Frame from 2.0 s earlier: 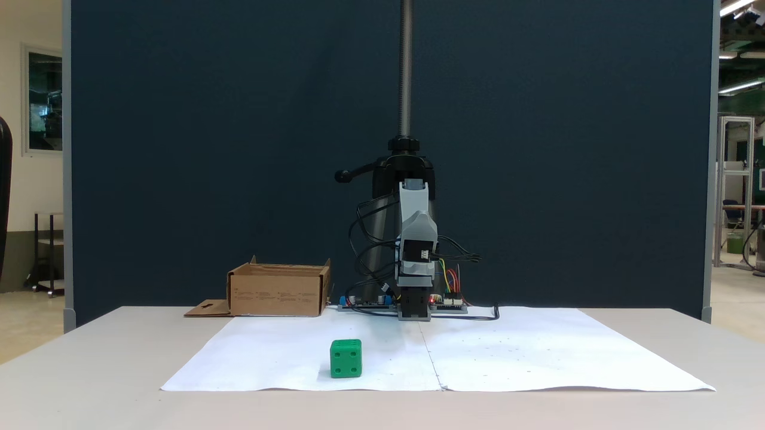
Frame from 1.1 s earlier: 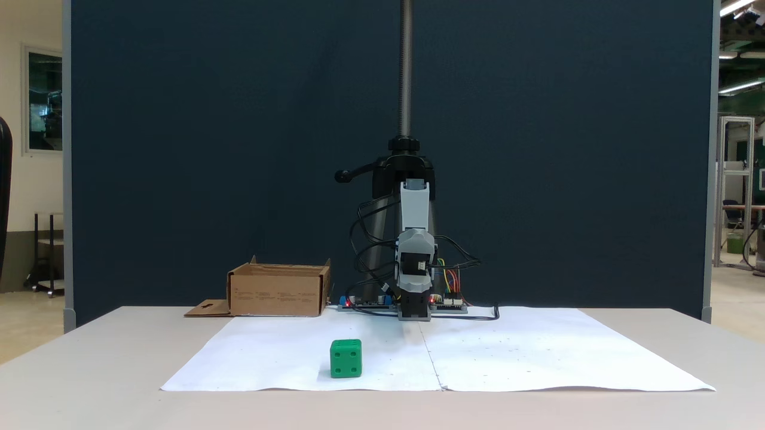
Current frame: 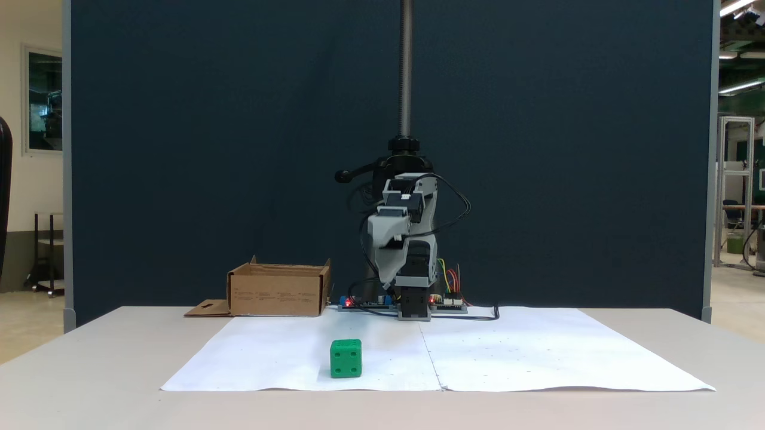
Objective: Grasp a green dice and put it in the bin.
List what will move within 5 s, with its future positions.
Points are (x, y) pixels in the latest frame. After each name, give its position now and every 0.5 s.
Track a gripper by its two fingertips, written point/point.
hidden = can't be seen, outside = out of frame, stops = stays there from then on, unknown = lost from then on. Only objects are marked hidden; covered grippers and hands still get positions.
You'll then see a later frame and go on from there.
green dice: (345, 358) (345, 358) (345, 358) (345, 358) (345, 358) (346, 358) (346, 357) (335, 341) (297, 268) (269, 222) (275, 226)
gripper: (381, 226)/(386, 257) (349, 273)/(361, 290) (340, 289)/(343, 301) (341, 329)/(342, 334) (338, 346)/(340, 349) (337, 366)/(339, 365) (337, 378)/(339, 375) (334, 379)/(336, 377) (257, 247)/(266, 257) (233, 213)/(248, 224) (247, 220)/(261, 228)

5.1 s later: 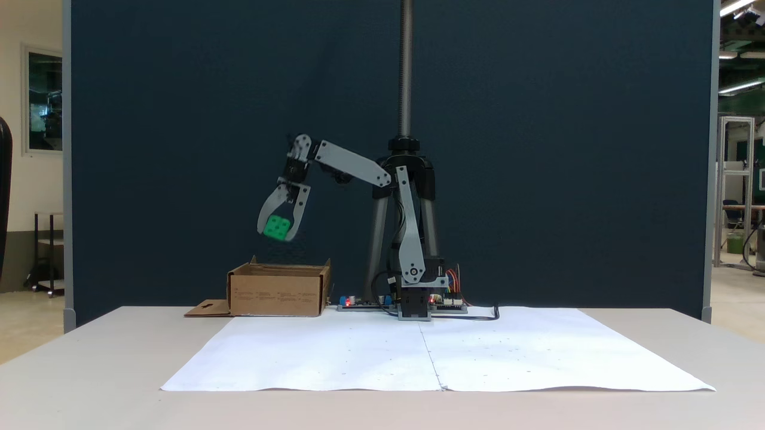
green dice: (277, 227) (279, 250) hidden hidden hidden hidden hidden hidden hidden hidden hidden
gripper: (248, 224)/(263, 232) (254, 250)/(269, 255) (244, 253)/(272, 260) (222, 170)/(245, 196) (312, 147)/(327, 184) (409, 228)/(411, 260) (421, 277)/(421, 307) (421, 270)/(422, 305) (418, 227)/(419, 267) (417, 211)/(418, 250) (417, 211)/(418, 250)

